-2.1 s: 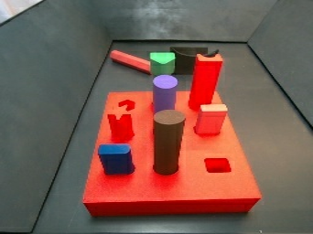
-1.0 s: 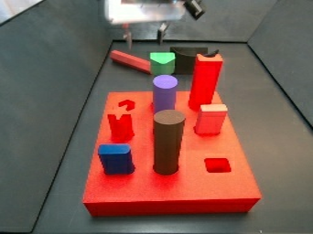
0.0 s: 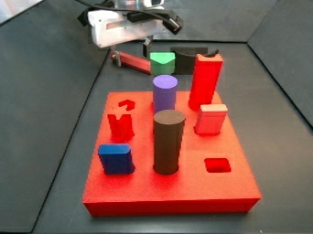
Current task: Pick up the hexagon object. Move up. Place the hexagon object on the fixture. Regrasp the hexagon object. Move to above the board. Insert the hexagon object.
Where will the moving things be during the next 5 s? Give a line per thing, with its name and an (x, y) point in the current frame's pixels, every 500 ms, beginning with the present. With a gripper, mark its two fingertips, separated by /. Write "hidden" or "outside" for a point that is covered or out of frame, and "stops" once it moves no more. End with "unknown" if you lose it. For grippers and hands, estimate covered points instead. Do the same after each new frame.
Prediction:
red hexagonal peg: (131, 62) (132, 63) (132, 64) (133, 64) (133, 57) (132, 40) (130, 22) (129, 4) (138, 6) (148, 6) (161, 4)
gripper: (145, 58)/(122, 65) (143, 62)/(120, 70) (137, 64)/(127, 68) (137, 65)/(127, 69) (137, 58)/(127, 62) (137, 44)/(126, 47) (137, 28)/(125, 31) (135, 8)/(122, 10) (143, 8)/(129, 9) (156, 13)/(141, 13) (168, 16)/(153, 16)

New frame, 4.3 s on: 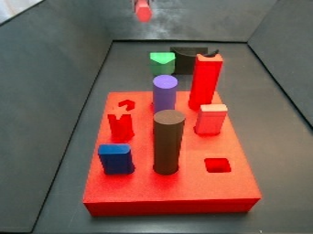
red hexagonal peg: (143, 7) (156, 5) (169, 2) (182, 0) (191, 0) (198, 4) (198, 24) (195, 46) (194, 50) stops
gripper: (151, 11)/(136, 12) (163, 15)/(149, 15) (177, 11)/(162, 12) (189, 6)/(174, 7) (200, 5)/(185, 7) (207, 11)/(191, 12) (203, 36)/(190, 36) (202, 56)/(189, 55) (210, 56)/(181, 56) (215, 36)/(184, 35) (220, 17)/(187, 15)

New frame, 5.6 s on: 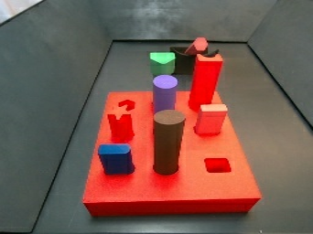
red hexagonal peg: (194, 50) (194, 50) (194, 50) (194, 50) (194, 50) (194, 50) (194, 50) (194, 47) (194, 44) (195, 27) (190, 0)
gripper: outside outside outside outside outside outside (221, 5)/(186, 3) (215, 34)/(183, 33) (206, 52)/(188, 52) (203, 31)/(189, 33) outside

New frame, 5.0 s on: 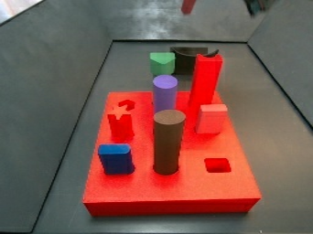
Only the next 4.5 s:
red hexagonal peg: (190, 0) (184, 0) (169, 0) (155, 0) (142, 4) (114, 24) (118, 44) (127, 59) (124, 62) (121, 66)
gripper: outside outside outside outside outside outside (133, 35)/(113, 30) (135, 50)/(117, 44) (129, 56)/(111, 50) (133, 56)/(115, 50)

